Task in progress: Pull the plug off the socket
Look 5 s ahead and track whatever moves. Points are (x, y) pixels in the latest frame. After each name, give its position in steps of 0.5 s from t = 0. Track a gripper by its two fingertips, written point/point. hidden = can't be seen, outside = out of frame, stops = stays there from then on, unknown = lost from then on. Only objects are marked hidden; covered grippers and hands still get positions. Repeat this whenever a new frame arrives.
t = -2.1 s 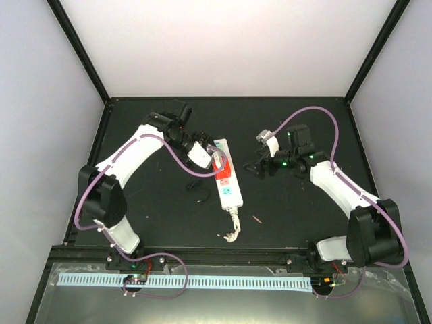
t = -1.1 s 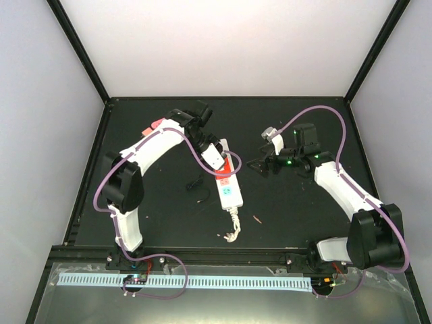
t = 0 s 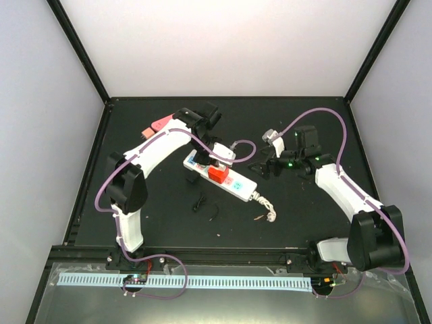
white power strip: (220, 176) (214, 178) (213, 179) (213, 180) (213, 180) (213, 181) (213, 182) (213, 184) (213, 185) stops
white square plug: (217, 166) (213, 174) (213, 175) (213, 175) (213, 173) (213, 172) (212, 172) (212, 173) (211, 174) stops
red cube adapter: (218, 173) (213, 179) (213, 180) (213, 180) (213, 180) (213, 179) (212, 180) (212, 181) stops
small green plug: (200, 162) (193, 171) (192, 172) (192, 172) hidden hidden hidden hidden (191, 175) (190, 177) (189, 180)
black adapter with thin cable: (192, 178) (190, 189) (189, 190) (188, 191) (189, 191) (189, 190) (189, 192) (188, 194) (187, 196) stops
left gripper: (214, 167)/(219, 162) (213, 176)/(215, 170) (213, 179)/(215, 171) (213, 178)/(215, 171) (209, 179)/(211, 169) (206, 180)/(207, 168) (204, 182)/(204, 167) (202, 183)/(201, 168) (201, 183)/(199, 169) (206, 182)/(204, 171) (210, 181)/(209, 172)
right gripper: (247, 167)/(248, 164) (241, 186)/(245, 180) (229, 189)/(235, 176) (225, 186)/(231, 174) (221, 187)/(228, 174) (218, 188)/(224, 175) (215, 189)/(222, 175) (214, 189)/(222, 176) stops

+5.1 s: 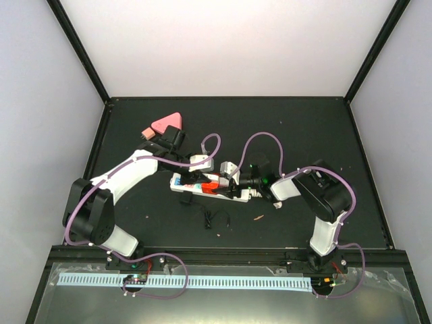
white square plug: (211, 178) (210, 178) (208, 177) (204, 171) (199, 165) (191, 155) (185, 138) (188, 119) (202, 126) (207, 132) (208, 135)
left gripper: (211, 181)/(210, 173) (213, 180)/(211, 173) (211, 179)/(209, 173) (206, 173)/(204, 167) (200, 166)/(198, 161) (192, 155)/(188, 150) (185, 139)/(181, 133) (186, 120)/(183, 114) (202, 125)/(198, 120) (206, 132)/(202, 126) (207, 135)/(203, 128)
right gripper: (212, 191)/(221, 179) (212, 191)/(220, 179) (210, 192)/(218, 179) (210, 191)/(218, 179) (209, 188)/(217, 177) (208, 170)/(216, 161) (216, 153)/(224, 132) (213, 151)/(216, 139) (210, 145)/(212, 137) (210, 148)/(211, 140) (211, 150)/(213, 142)

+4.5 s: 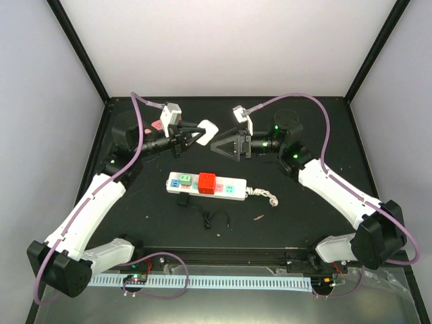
white square plug: (207, 132) (208, 135) (211, 138) (211, 135) (210, 133) (211, 134) (212, 136) (214, 139) stops
left gripper: (206, 132)/(202, 126) (207, 134)/(203, 128) (210, 137)/(206, 131) (211, 134)/(206, 129) (210, 132)/(206, 127) (212, 133)/(206, 128) (213, 136)/(208, 129) (214, 139)/(210, 132) stops
right gripper: (210, 148)/(211, 140) (211, 151)/(213, 142) (213, 150)/(214, 142) (213, 148)/(215, 140) (215, 145)/(216, 138) (216, 143)/(217, 136) (217, 143)/(219, 136) (218, 144)/(222, 136) (216, 147)/(222, 136) stops

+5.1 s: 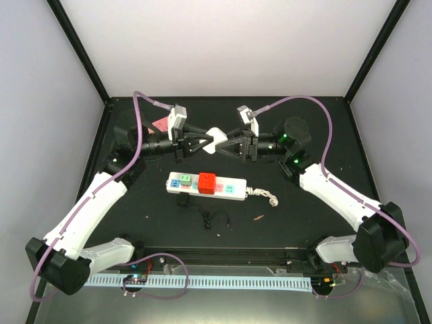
white square plug: (215, 140) (198, 141) (164, 135) (154, 146) (156, 151) (157, 153) (157, 153) hidden hidden hidden hidden
left gripper: (213, 140)/(210, 133) (199, 139)/(194, 133) (166, 133)/(161, 128) (155, 143)/(151, 138) (153, 148)/(154, 142) (148, 148)/(156, 139) (152, 157)/(164, 147) (188, 183)/(186, 176) (195, 186)/(196, 176) (203, 189)/(205, 177) (205, 192)/(208, 180)
right gripper: (215, 147)/(223, 135) (219, 150)/(227, 135) (228, 149)/(236, 131) (235, 159)/(246, 138) (237, 169)/(247, 148) (234, 182)/(243, 161) (230, 190)/(239, 171) (229, 192)/(235, 175) (227, 195)/(234, 177) (226, 197)/(233, 179) (224, 201)/(231, 182)

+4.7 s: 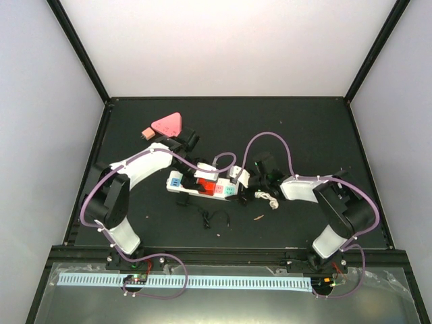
red cube adapter: (207, 186) (207, 188) (206, 189) (203, 186) (195, 176) (178, 160) (152, 142) hidden hidden hidden (130, 145)
left gripper: (205, 190)/(208, 178) (205, 194)/(207, 180) (204, 194)/(207, 181) (202, 192)/(204, 178) (194, 182)/(197, 168) (177, 166)/(179, 153) (150, 149)/(154, 135) (135, 141)/(138, 126) (134, 143)/(137, 129) (132, 148)/(137, 134) (129, 155)/(140, 144)

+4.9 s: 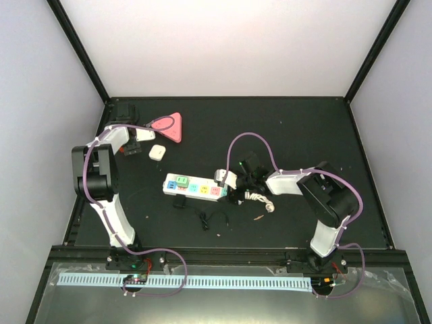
white power strip: (203, 189) (203, 189) (203, 189) (203, 189) (203, 189) (205, 190) (216, 194) (221, 196) stops
small green plug: (182, 182) (182, 182) (182, 182) (182, 182) (183, 182) (185, 184) (196, 186) (201, 188) stops
black adapter with thin cable: (179, 201) (179, 201) (179, 201) (179, 201) (179, 201) (182, 202) (192, 205) (197, 207) stops
left gripper: (128, 155)/(139, 144) (131, 156)/(142, 146) (144, 170)/(159, 163) (161, 182)/(170, 171) (177, 188)/(180, 176) (187, 187)/(188, 178) (198, 190)/(199, 181) (204, 193)/(205, 183) (202, 193)/(203, 183) (198, 192)/(200, 183) (198, 191)/(200, 182)

